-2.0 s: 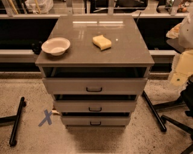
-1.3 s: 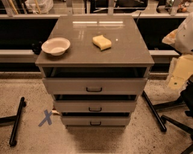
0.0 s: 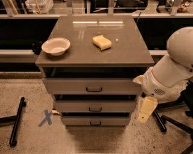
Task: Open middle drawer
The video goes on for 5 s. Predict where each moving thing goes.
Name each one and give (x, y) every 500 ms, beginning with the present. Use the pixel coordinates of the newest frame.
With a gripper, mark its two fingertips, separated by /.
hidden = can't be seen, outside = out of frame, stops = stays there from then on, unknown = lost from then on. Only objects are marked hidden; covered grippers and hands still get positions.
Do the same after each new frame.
robot gripper: (134, 80)/(141, 122) (125, 91)/(129, 130) (119, 97)/(121, 134) (115, 100)/(116, 135) (116, 100)/(118, 131) (117, 99)/(119, 128) (118, 99)/(119, 128) (119, 99)/(119, 126) (118, 99)/(118, 123) (118, 99)/(117, 119) (118, 100)/(117, 113)

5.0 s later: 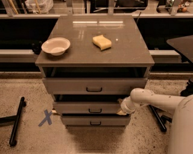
gray drawer with black handle: (95, 105) (95, 106) (95, 108) (95, 108) (95, 108) (95, 108) (95, 108) (95, 110) (95, 113) (95, 116) (95, 118)
robot gripper: (118, 100)/(117, 113) (118, 102)/(117, 112) (118, 105)/(117, 112) (117, 106)/(117, 115) (117, 105)/(117, 121) (118, 100)/(118, 125) (117, 103)/(116, 123) (116, 107)/(116, 119) (116, 115)/(116, 123) (116, 121)/(117, 130) (117, 123)/(117, 132)

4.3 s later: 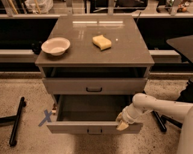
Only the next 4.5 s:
gray drawer with black handle: (95, 116) (95, 117) (95, 118) (95, 120) (95, 121) (95, 123) (94, 126) stops
robot gripper: (116, 120)/(117, 129) (117, 122)/(117, 131) (117, 124)/(118, 133) (118, 126)/(118, 136) (118, 130)/(119, 139) (119, 134)/(120, 144) (119, 140)/(120, 151) (119, 140)/(120, 151) (120, 139)/(123, 153) (120, 137)/(125, 153)

